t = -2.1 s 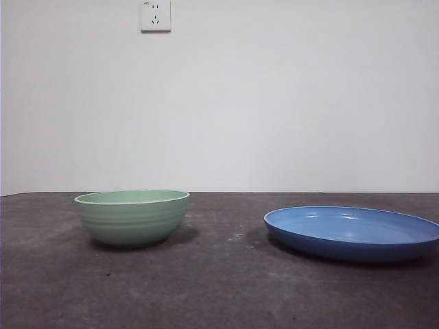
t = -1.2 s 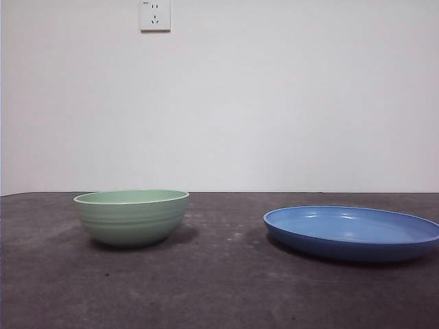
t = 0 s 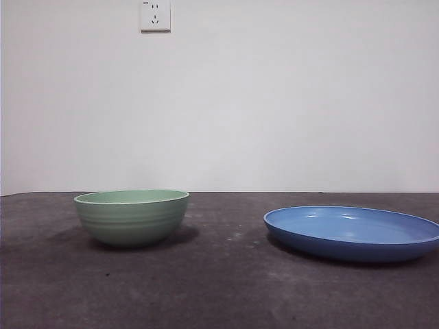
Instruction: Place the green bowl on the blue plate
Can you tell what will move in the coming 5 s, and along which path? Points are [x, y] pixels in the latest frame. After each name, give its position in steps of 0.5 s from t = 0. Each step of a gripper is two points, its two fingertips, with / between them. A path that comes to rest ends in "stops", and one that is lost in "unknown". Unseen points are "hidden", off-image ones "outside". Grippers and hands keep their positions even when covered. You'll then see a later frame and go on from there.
green bowl: [132, 218] [132, 218] [132, 218] [132, 218] [132, 218] [132, 218] [132, 218] [131, 218] [144, 197] [183, 160] [260, 129]
left gripper: outside outside outside outside [41, 97]/[88, 73] [60, 164]/[107, 154] [67, 205]/[112, 197] [78, 213]/[99, 209] [98, 190]/[105, 188] [137, 154]/[143, 152] [210, 130]/[217, 127]

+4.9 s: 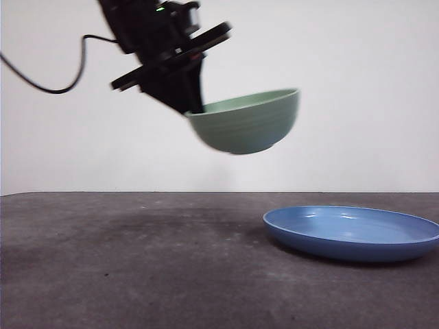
green bowl: [244, 121] [299, 150] [336, 191] [337, 209] [338, 212] stops
left gripper: [195, 121]/[202, 119] [247, 151]/[254, 148] [284, 189]/[291, 187] [285, 207]/[293, 204] [272, 210]/[302, 202] [260, 101]/[288, 89] [204, 19]/[232, 1] [149, 23]/[169, 0] [135, 33]/[154, 0] [133, 40]/[151, 0] [133, 40]/[151, 0]

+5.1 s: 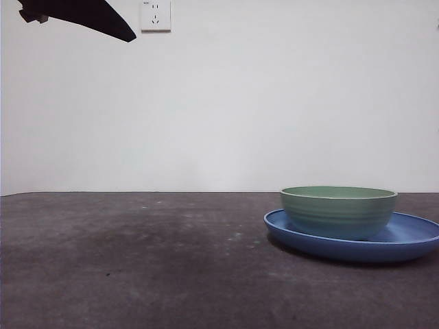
green bowl: [338, 212] [338, 212] [336, 212] [333, 196] [285, 148] [221, 173] [198, 198] [201, 211] stops
blue plate: [353, 234] [353, 234] [351, 233] [352, 216] [300, 170] [232, 194] [208, 218] [211, 230] stops
right gripper: outside [406, 208]/[438, 221] [417, 233]/[425, 237] [415, 201]/[422, 206] [364, 164]/[371, 169] [300, 190]/[307, 195] [274, 215]/[281, 218] [277, 215]/[291, 221] [294, 156]/[320, 173] [345, 55]/[370, 84] [371, 7]/[394, 37]

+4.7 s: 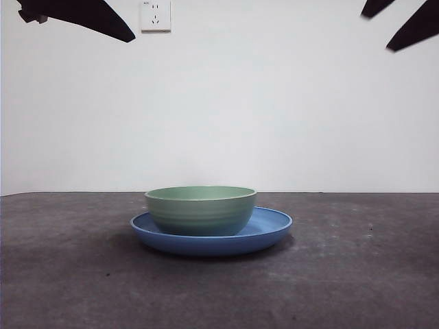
left gripper: [132, 40]/[150, 0] [132, 40]/[150, 0] [139, 26]/[147, 11] [141, 22]/[146, 14] [138, 10]/[143, 3] outside outside outside outside outside outside
right gripper: [364, 16]/[389, 49] [376, 1]/[397, 29] [382, 4]/[391, 17] [384, 5]/[390, 13] stops

